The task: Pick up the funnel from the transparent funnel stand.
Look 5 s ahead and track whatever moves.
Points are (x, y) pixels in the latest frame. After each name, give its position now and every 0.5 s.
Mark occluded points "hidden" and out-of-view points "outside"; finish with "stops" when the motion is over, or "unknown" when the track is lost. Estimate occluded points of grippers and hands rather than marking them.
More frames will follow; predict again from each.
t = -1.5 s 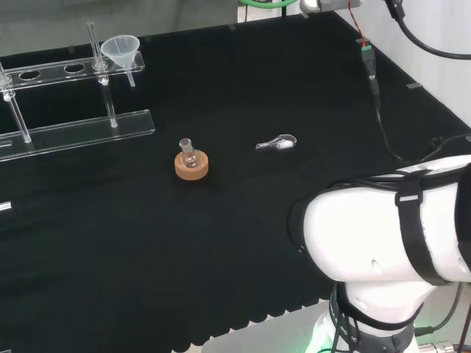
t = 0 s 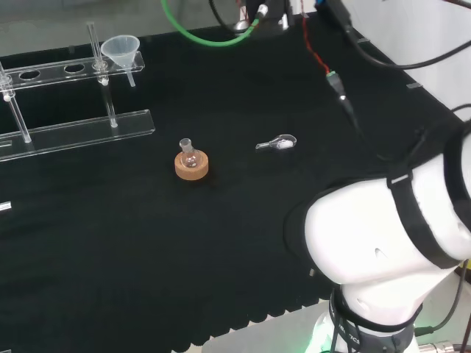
translucent plastic funnel: (122, 54) (122, 54) (122, 54) (122, 54) (122, 54) (122, 54) (122, 54) (121, 55) (119, 40) (118, 16) (148, 5)
robot's hand: outside outside outside (88, 14) (100, 35) (107, 42) (106, 40) (105, 48) (106, 52) (101, 17) outside

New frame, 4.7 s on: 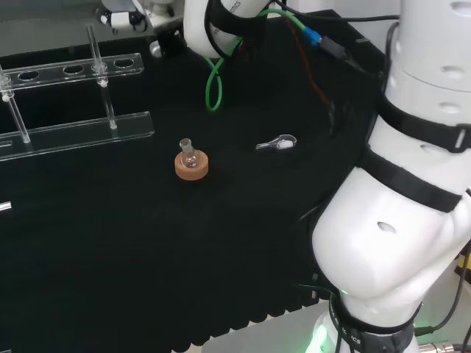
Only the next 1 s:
translucent plastic funnel: (118, 6) (168, 4) (219, 3)

